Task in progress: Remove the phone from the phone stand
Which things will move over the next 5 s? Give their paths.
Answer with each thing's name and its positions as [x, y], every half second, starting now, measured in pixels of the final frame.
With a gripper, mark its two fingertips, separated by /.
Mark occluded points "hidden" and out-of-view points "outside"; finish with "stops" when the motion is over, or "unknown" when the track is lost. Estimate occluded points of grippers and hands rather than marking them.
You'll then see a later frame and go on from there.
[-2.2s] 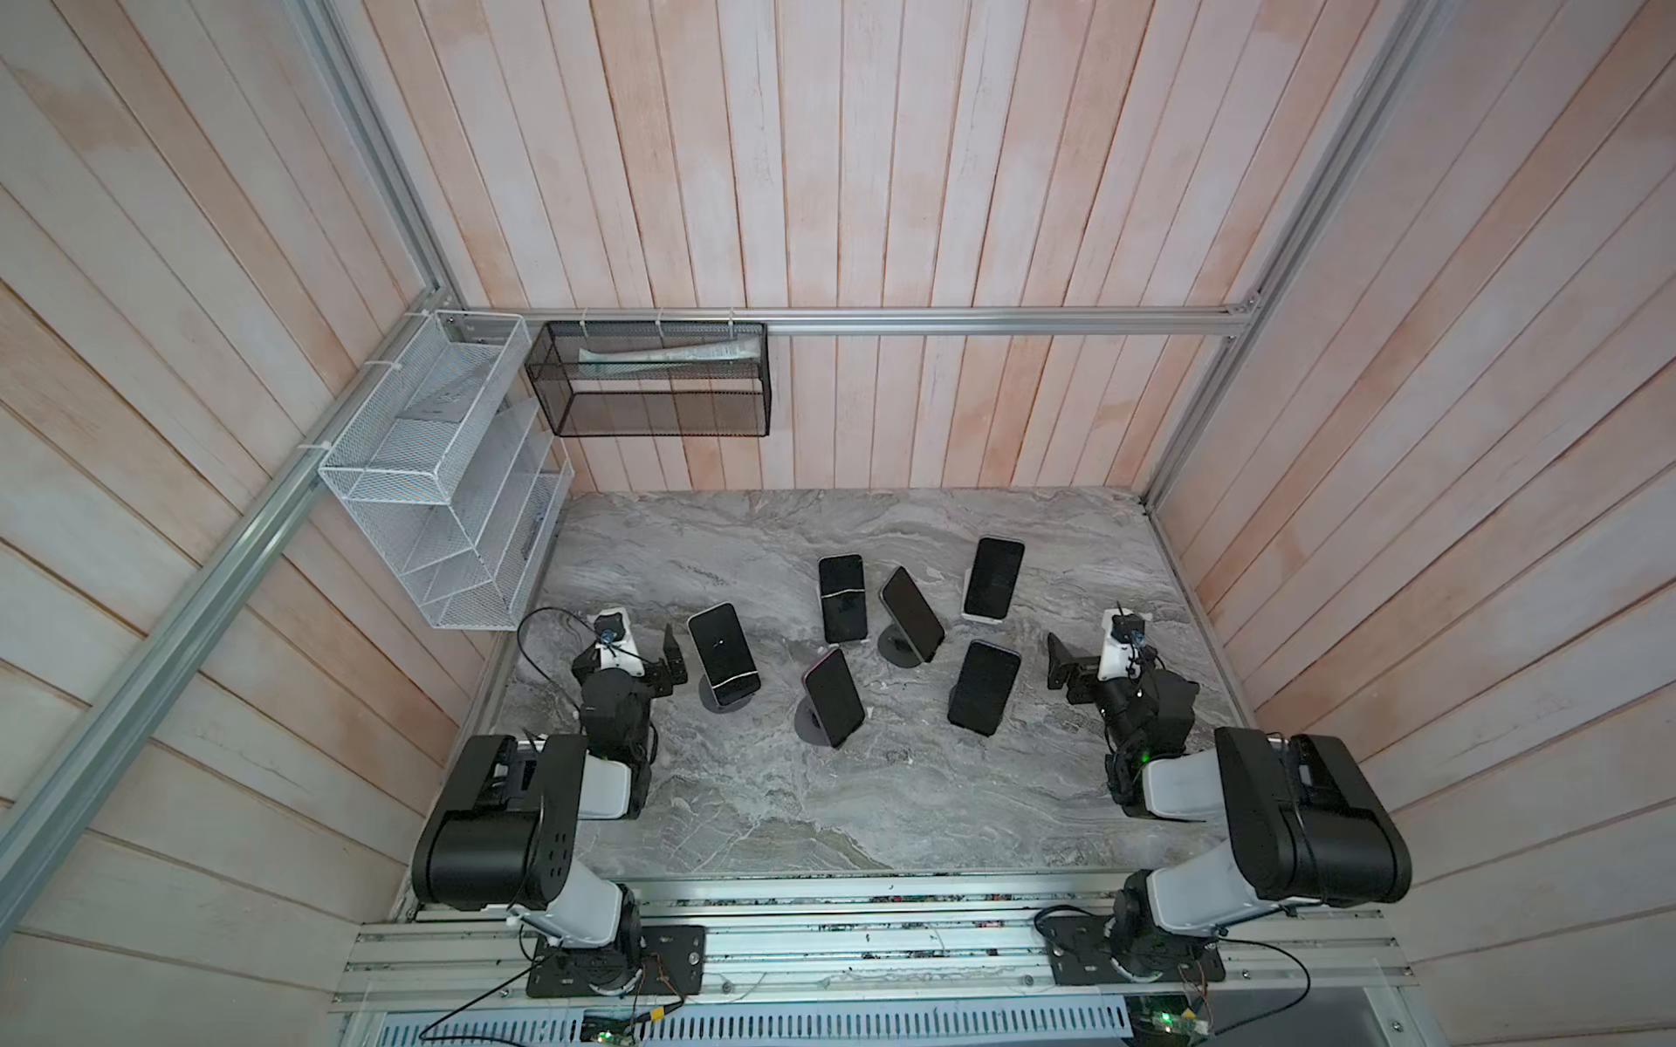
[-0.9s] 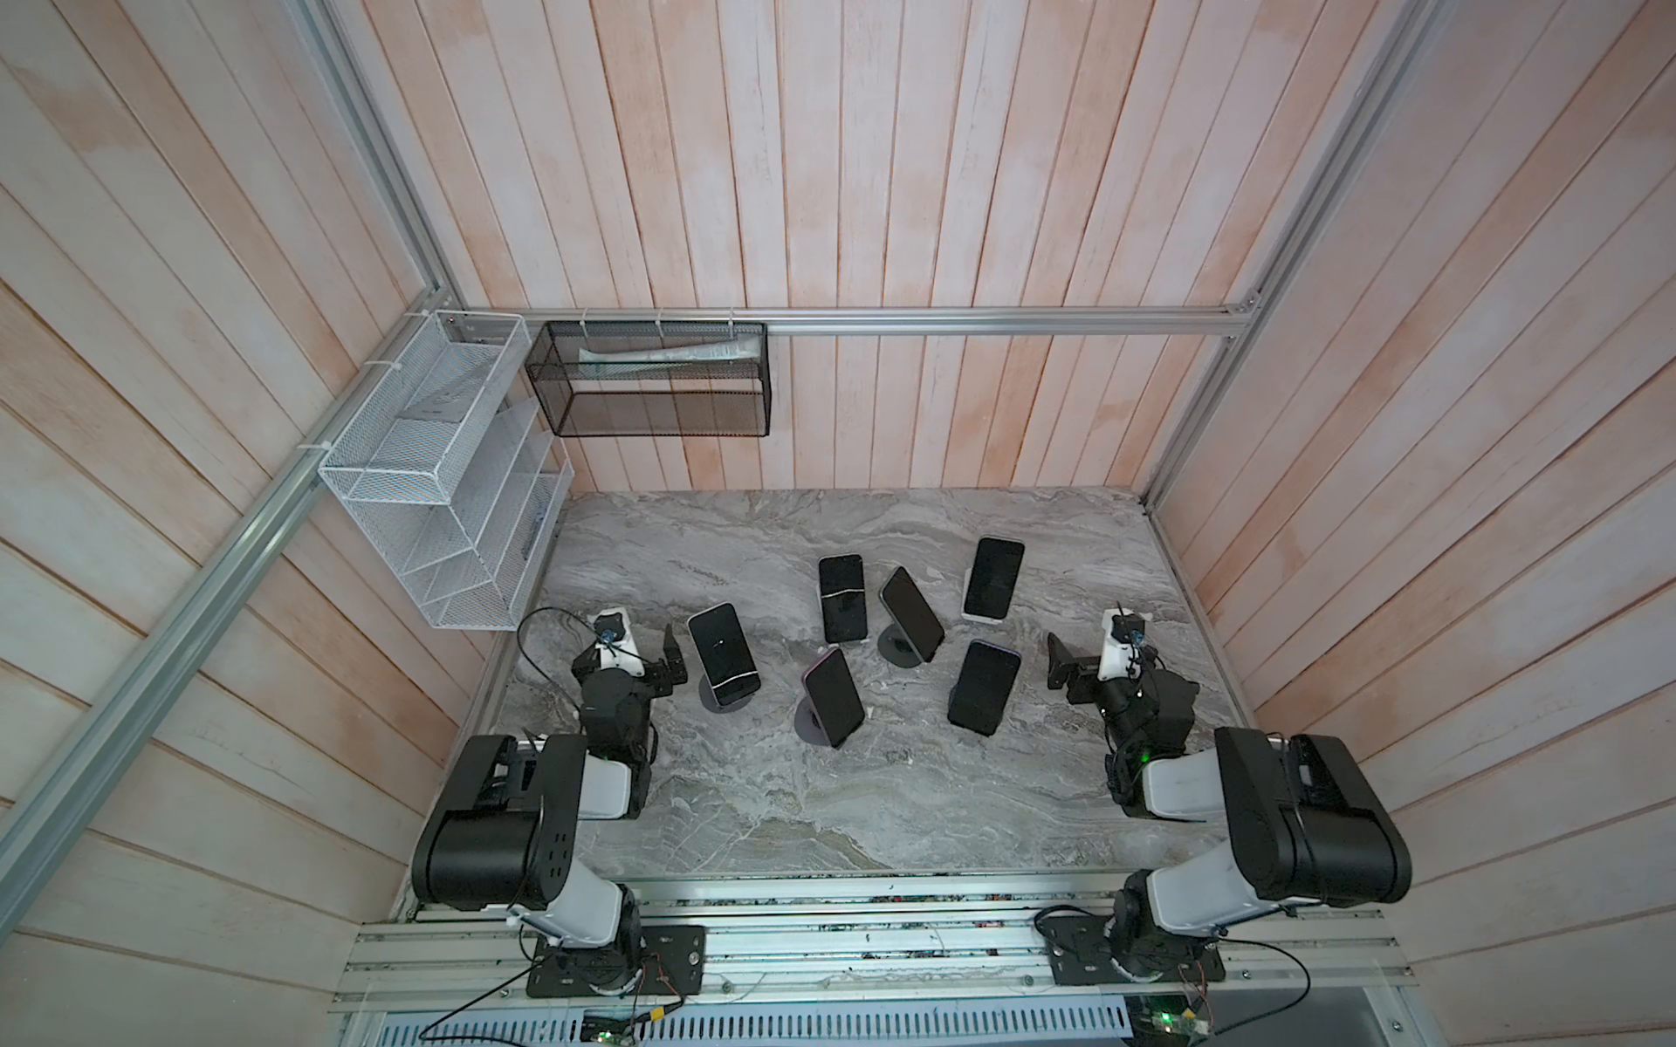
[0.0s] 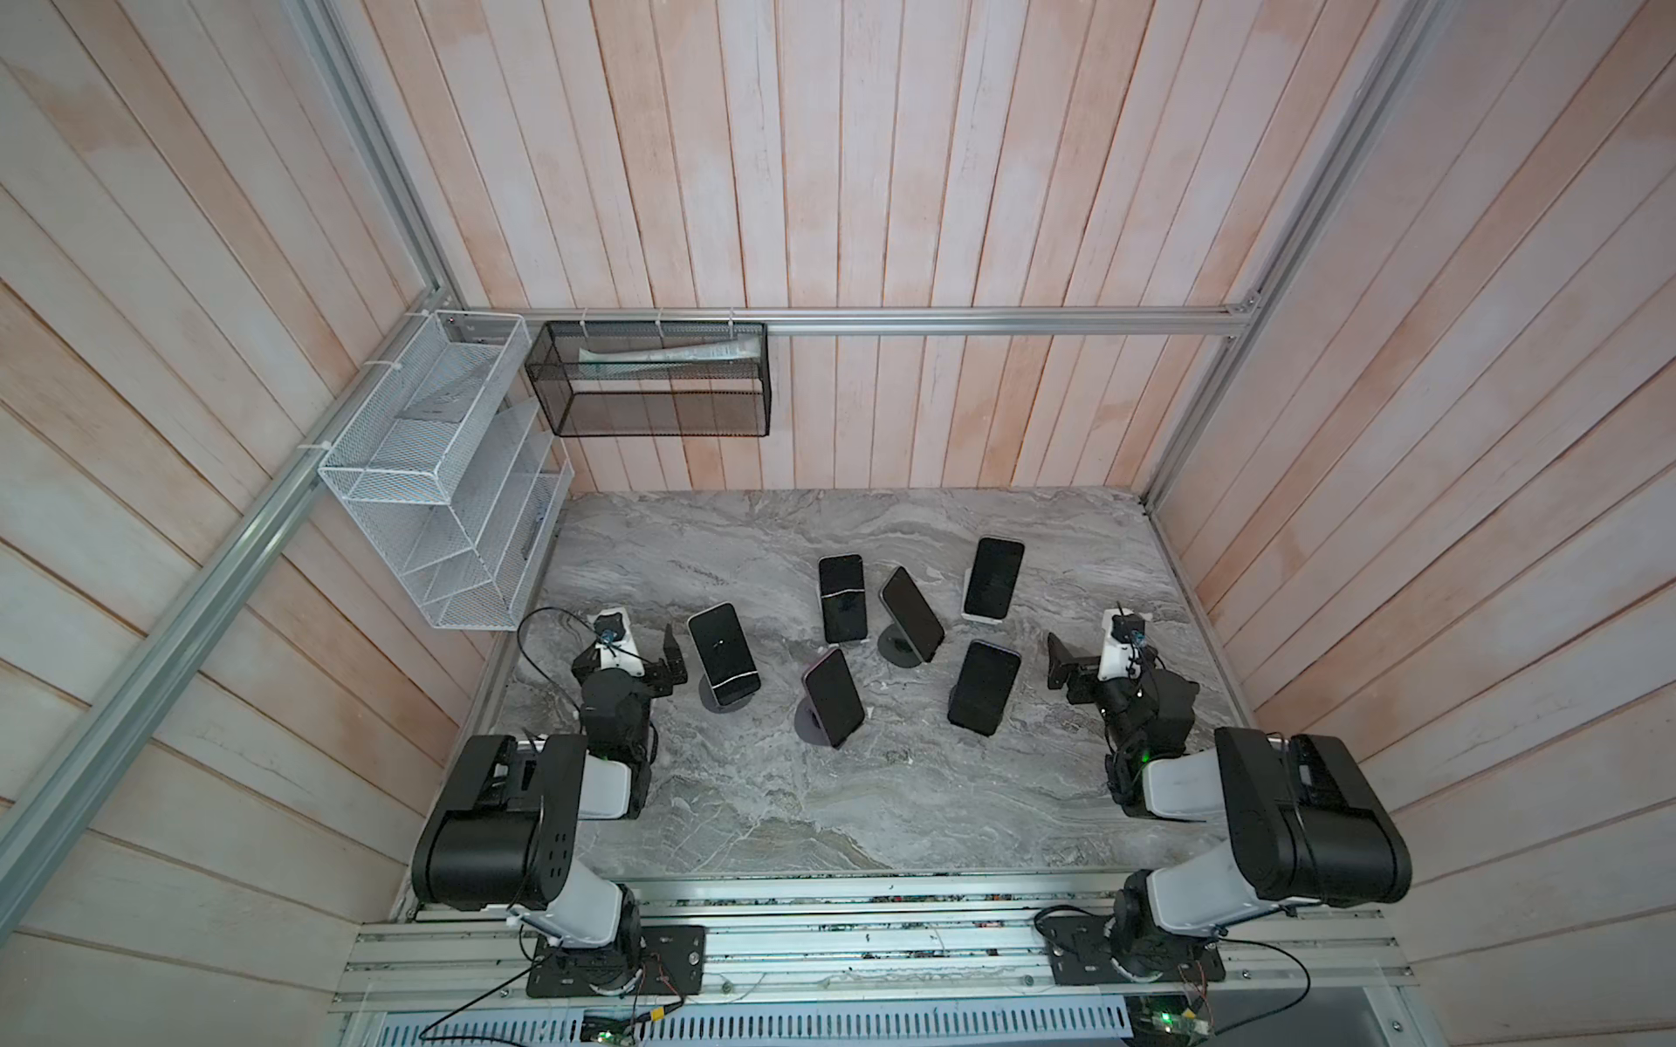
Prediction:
left gripper: [600, 628]/[668, 626] [600, 628]/[668, 626] [600, 628]/[668, 626] [600, 628]/[668, 626] [600, 628]/[668, 626] [585, 581]/[658, 577] [594, 524]/[638, 512] [758, 536]/[778, 508] [820, 571]/[837, 540] [848, 607]/[864, 578] [847, 607]/[862, 577]
right gripper: [1050, 631]/[1118, 633] [1050, 631]/[1118, 633] [1050, 631]/[1118, 633] [1050, 631]/[1118, 633] [1053, 631]/[1119, 633] [1094, 586]/[1142, 596] [1119, 582]/[1134, 576] [1039, 700]/[1039, 687] [1007, 742]/[1002, 730] [990, 761]/[982, 751] [993, 757]/[985, 747]

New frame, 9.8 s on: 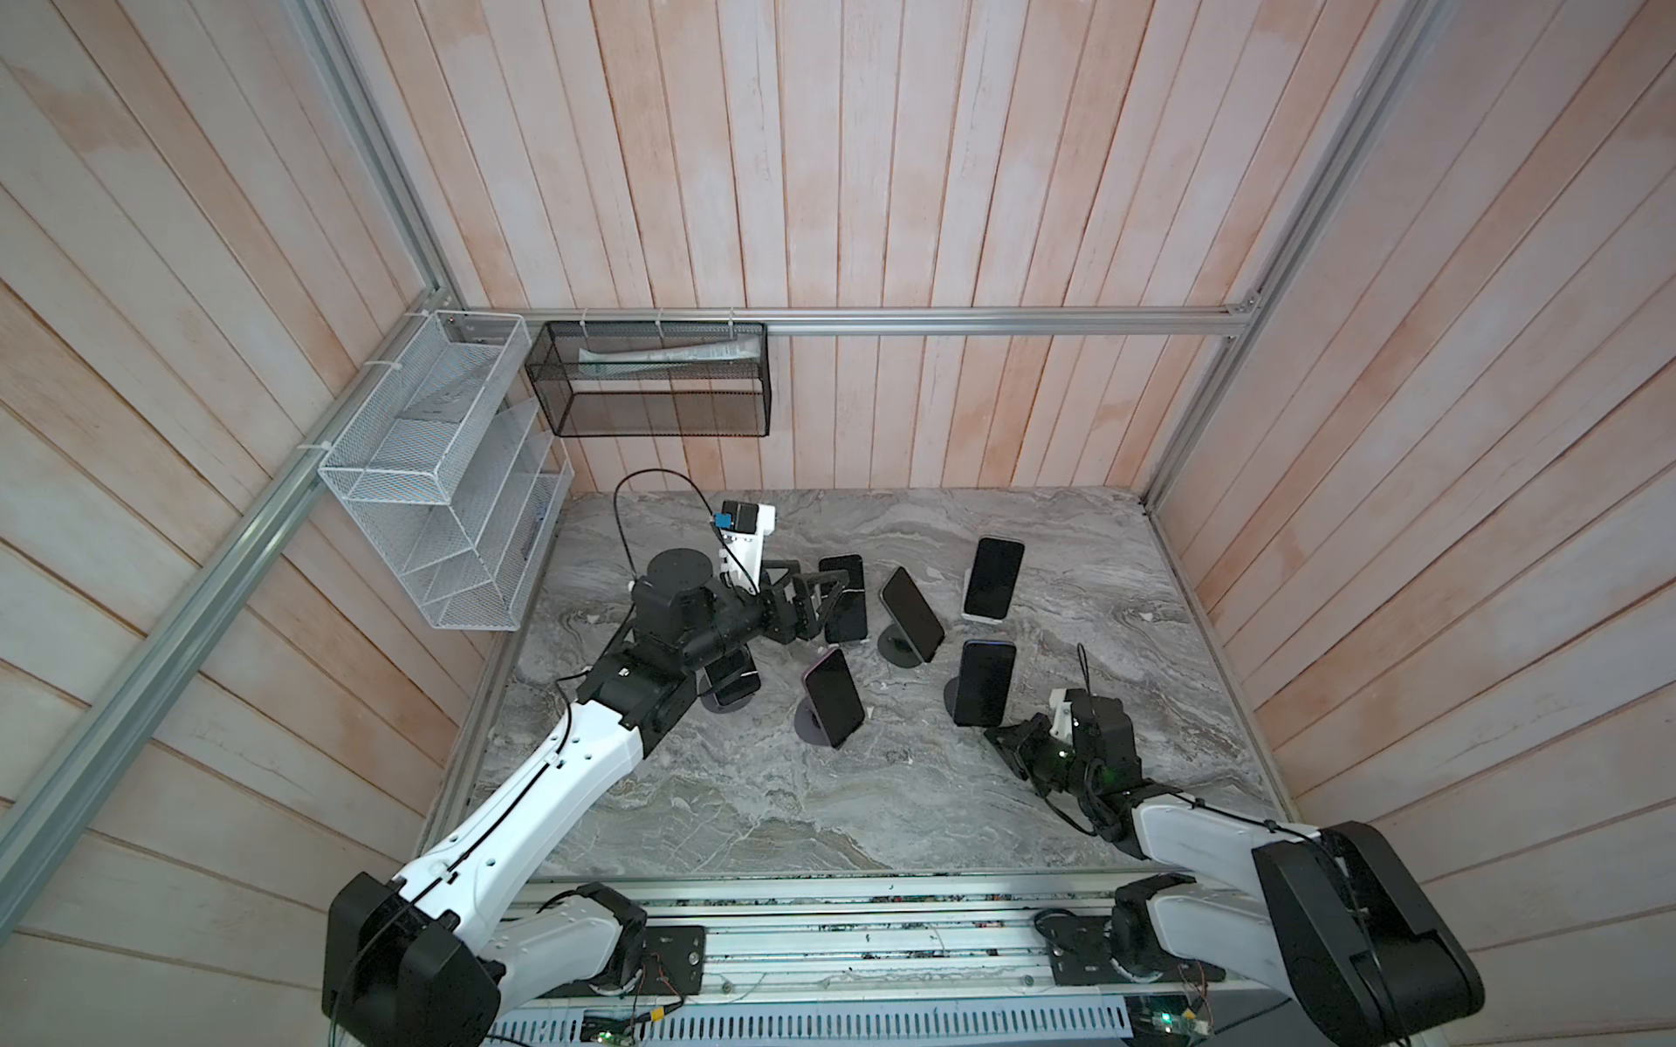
left gripper: [835, 602]/[848, 571] [835, 602]/[848, 573] [865, 625]/[878, 598] [880, 646]/[893, 619] [877, 631]/[888, 605] [855, 618]/[865, 590] stops
right gripper: [990, 741]/[985, 730] [999, 743]/[996, 730] [1017, 706]/[1012, 690] [1027, 662]/[1024, 643] [987, 657]/[987, 628] [967, 664]/[967, 632] [957, 667]/[957, 633] [956, 673]/[956, 639] stops

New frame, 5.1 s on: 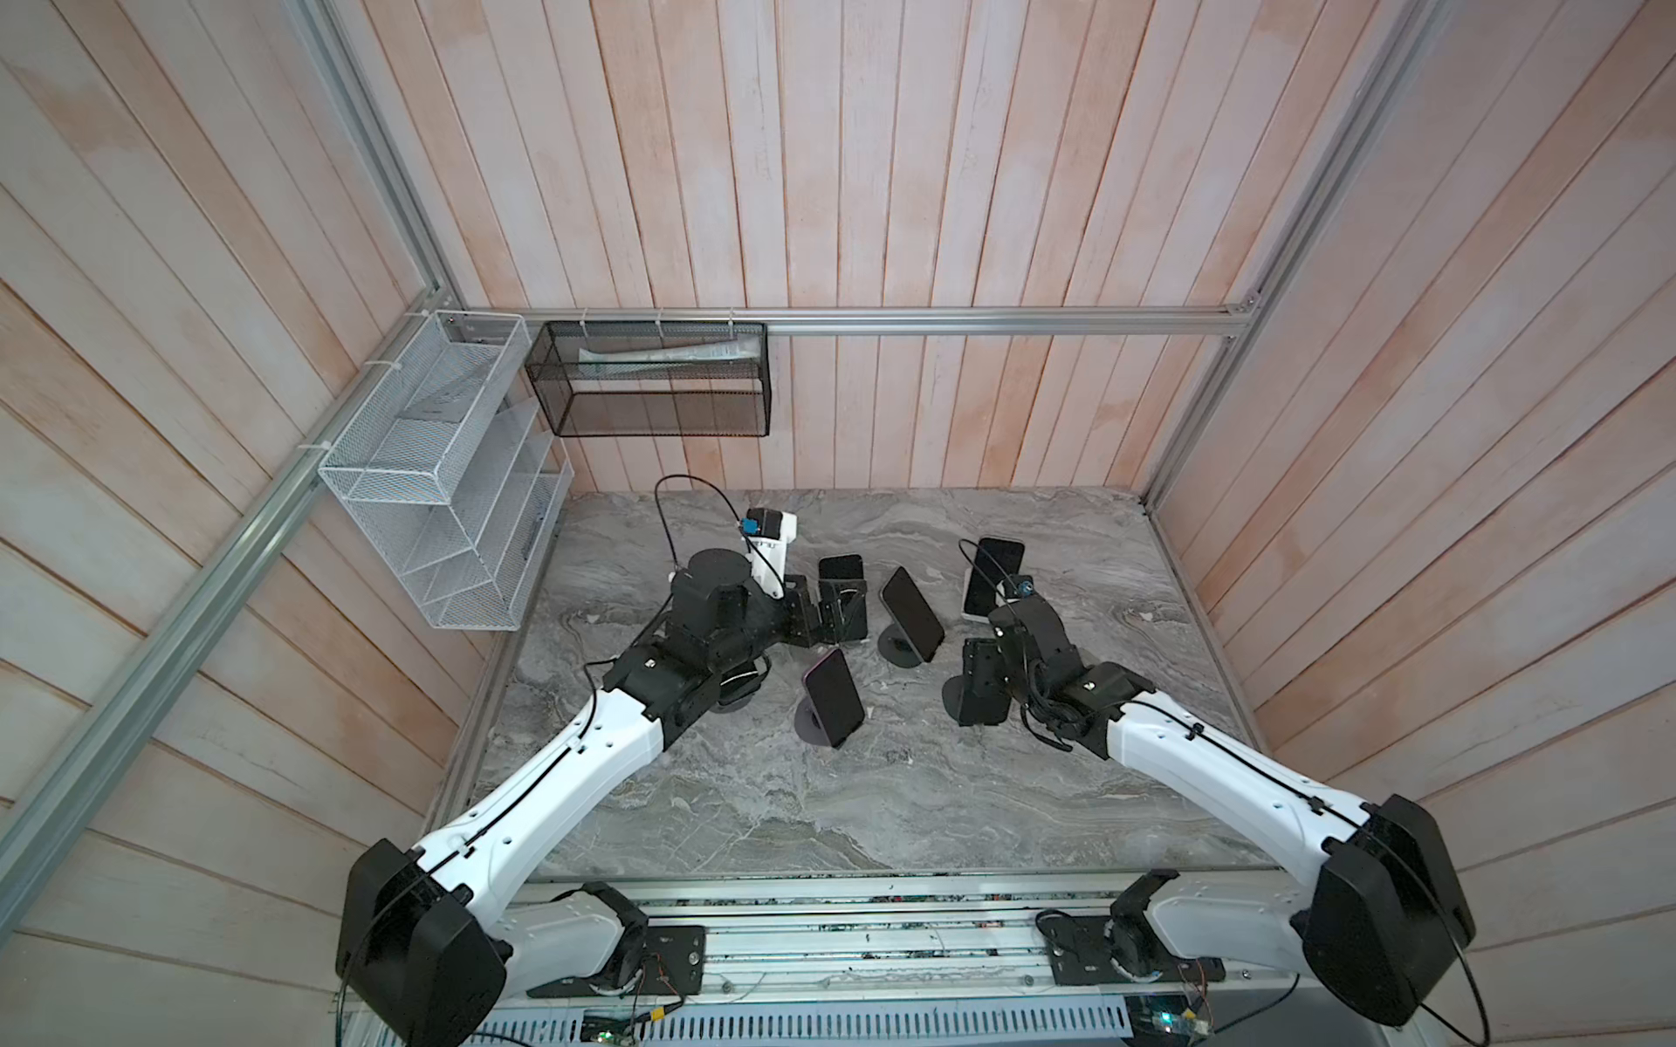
black smartphone: [985, 681] [1009, 671] [1062, 663] [1109, 655] [1125, 651] [1109, 658] [1100, 670] [1096, 683] stops
right gripper: [964, 667]/[964, 649] [985, 659]/[989, 640] [1038, 646]/[1044, 627] [1083, 632]/[1092, 613] [1099, 620]/[1109, 600] [1087, 620]/[1095, 601] [1076, 626]/[1084, 607] [1069, 642]/[1077, 623] [1067, 647]/[1074, 624] [1068, 636]/[1076, 607] [995, 653]/[999, 619]

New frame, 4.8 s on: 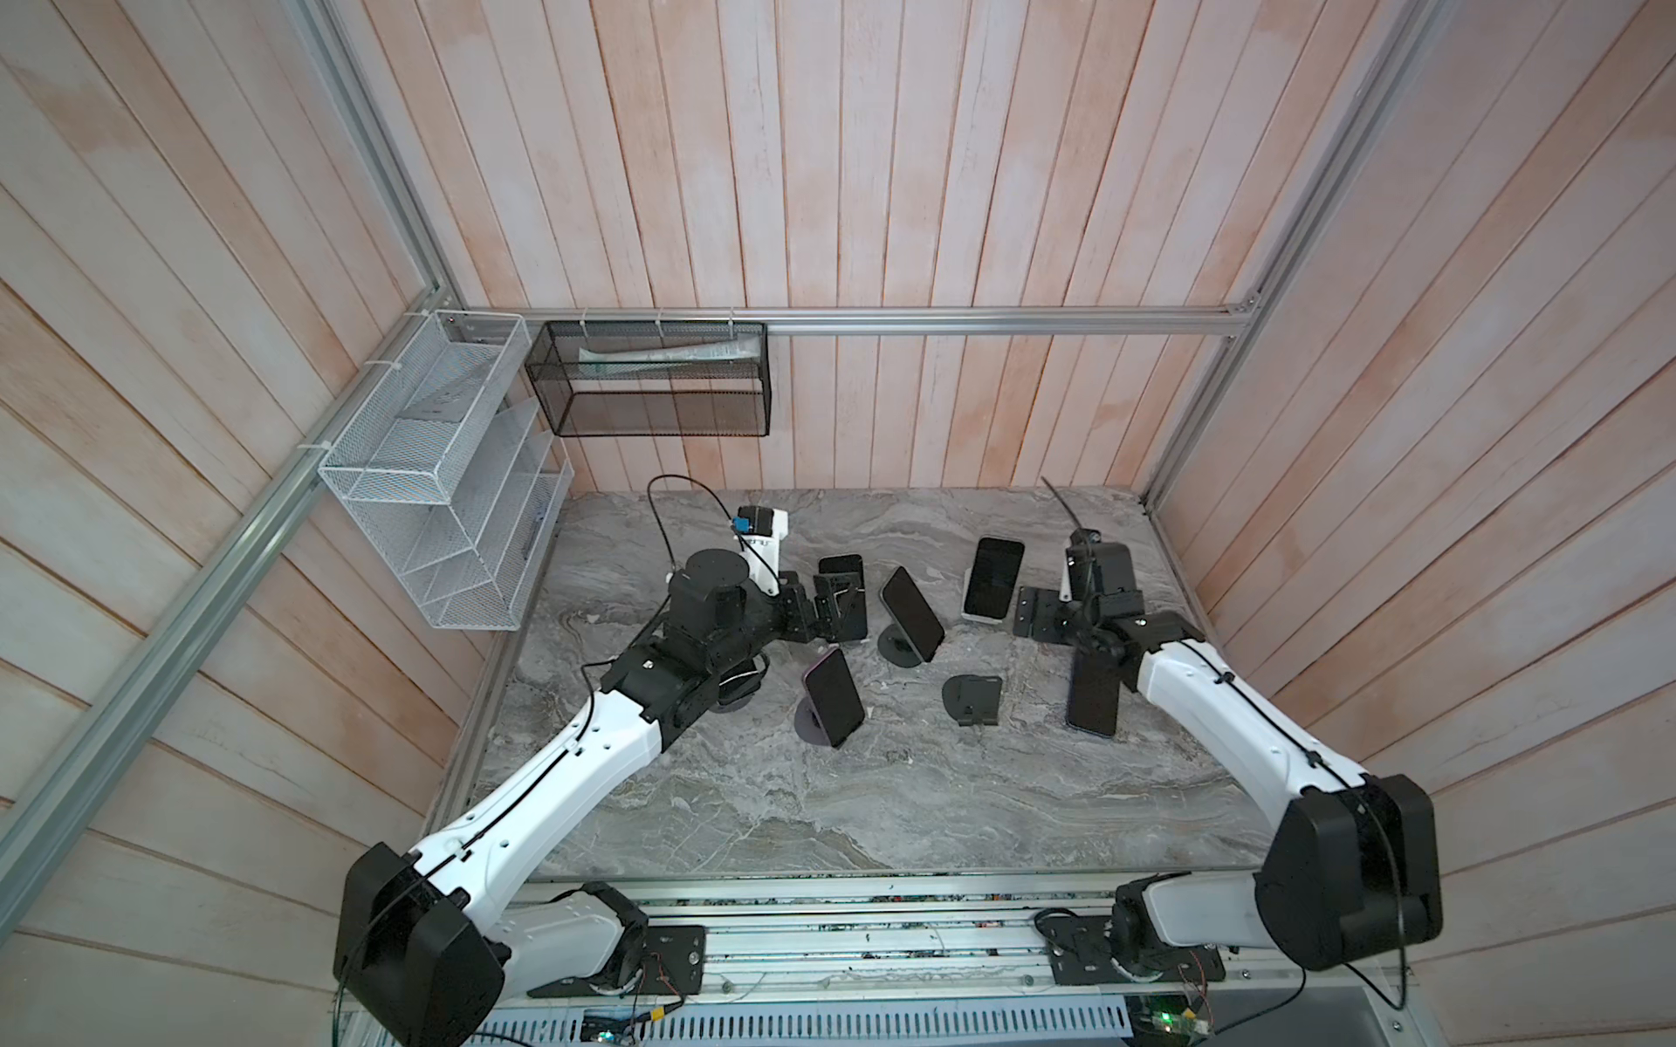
dark grey round-base phone stand: [972, 699] [972, 699] [972, 699] [983, 694] [1040, 667] [1074, 626] [1085, 602] stops
left gripper: [843, 602]/[854, 576] [822, 586]/[830, 558] [818, 583]/[827, 555] [825, 588]/[835, 559] [838, 596]/[849, 569] [851, 603]/[863, 578] [858, 606]/[871, 581] [858, 607]/[871, 581] [852, 609]/[864, 584] stops
right gripper: [1016, 628]/[1021, 594] [963, 691]/[964, 655] [949, 707]/[950, 679] [965, 696]/[968, 677] [1022, 666]/[1027, 648] [1056, 621]/[1061, 602] [1065, 596]/[1070, 572] [1068, 580]/[1078, 550] [1025, 587]/[1031, 555] [935, 632]/[928, 604] [949, 641]/[946, 615]

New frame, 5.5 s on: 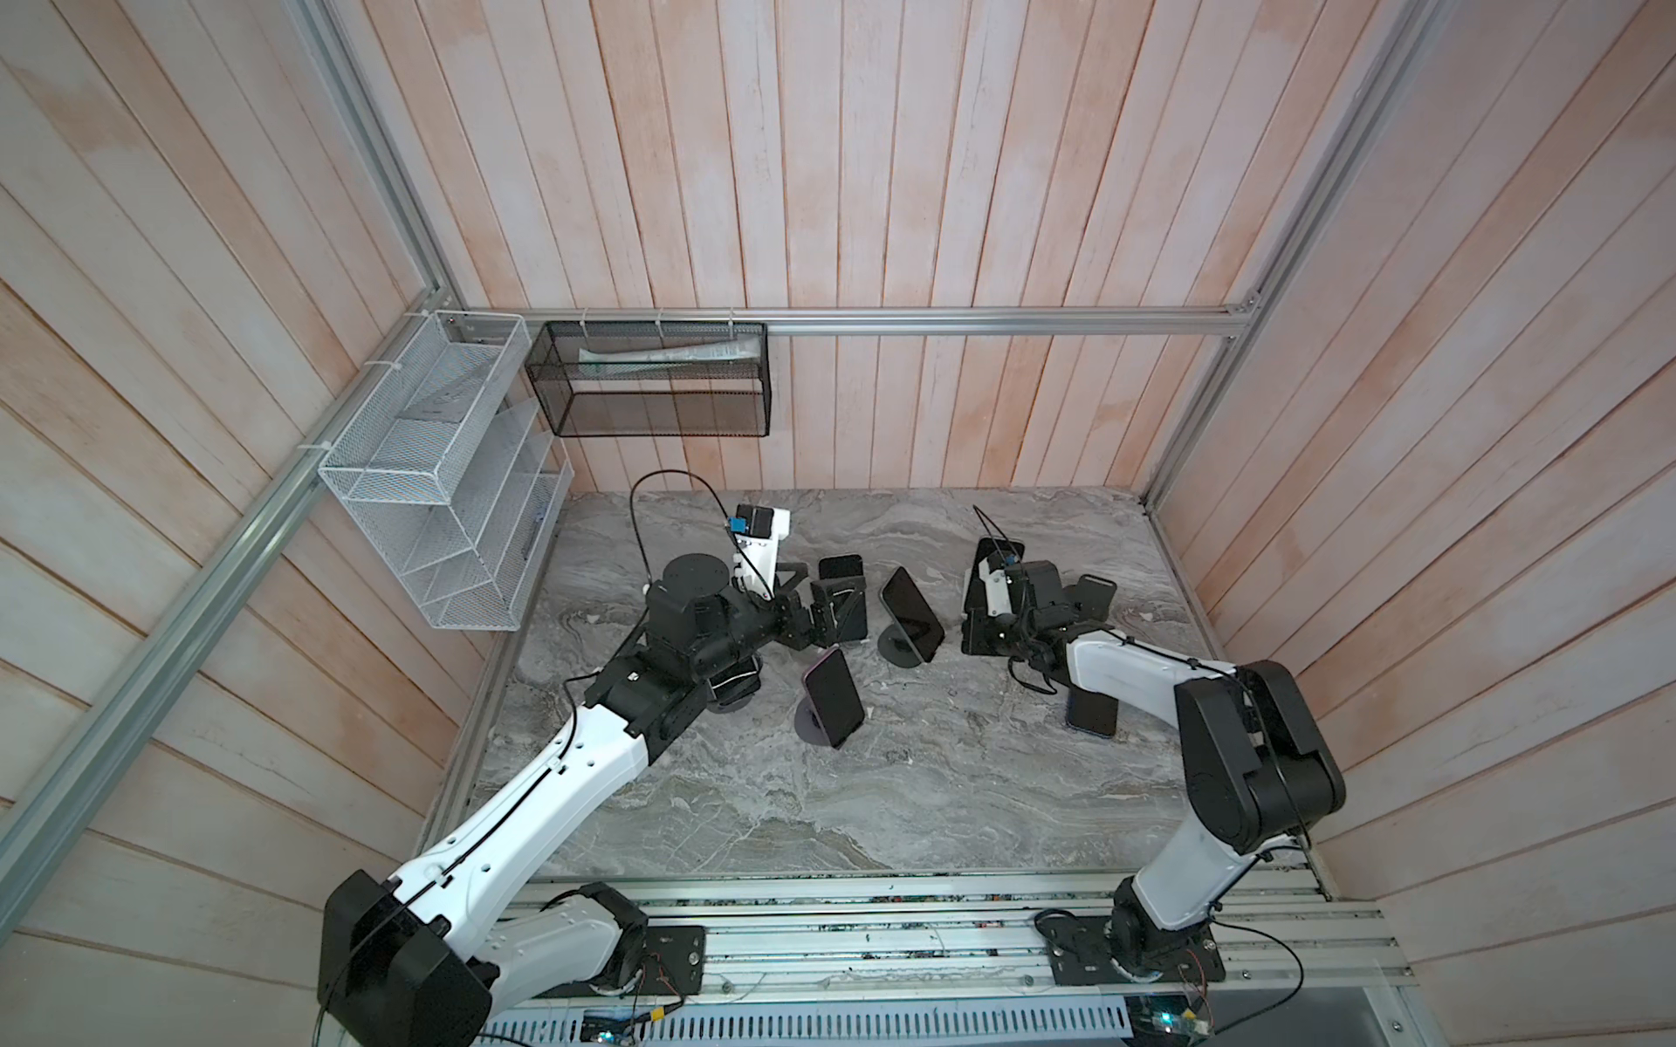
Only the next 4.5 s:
left gripper: [843, 612]/[854, 589] [843, 612]/[854, 589] [843, 612]/[854, 589] [843, 612]/[854, 589] [843, 612]/[854, 589] [843, 612]/[854, 589] [816, 592]/[824, 564] [769, 563]/[775, 537] [778, 563]/[788, 534] [783, 568]/[793, 537]
right gripper: [964, 649]/[964, 626] [953, 651]/[955, 627] [945, 655]/[948, 631] [939, 664]/[940, 640] [933, 673]/[933, 649] [931, 680]/[933, 654] [937, 658]/[933, 627] [898, 606]/[893, 576] [875, 589]/[870, 563] [872, 594]/[867, 568]

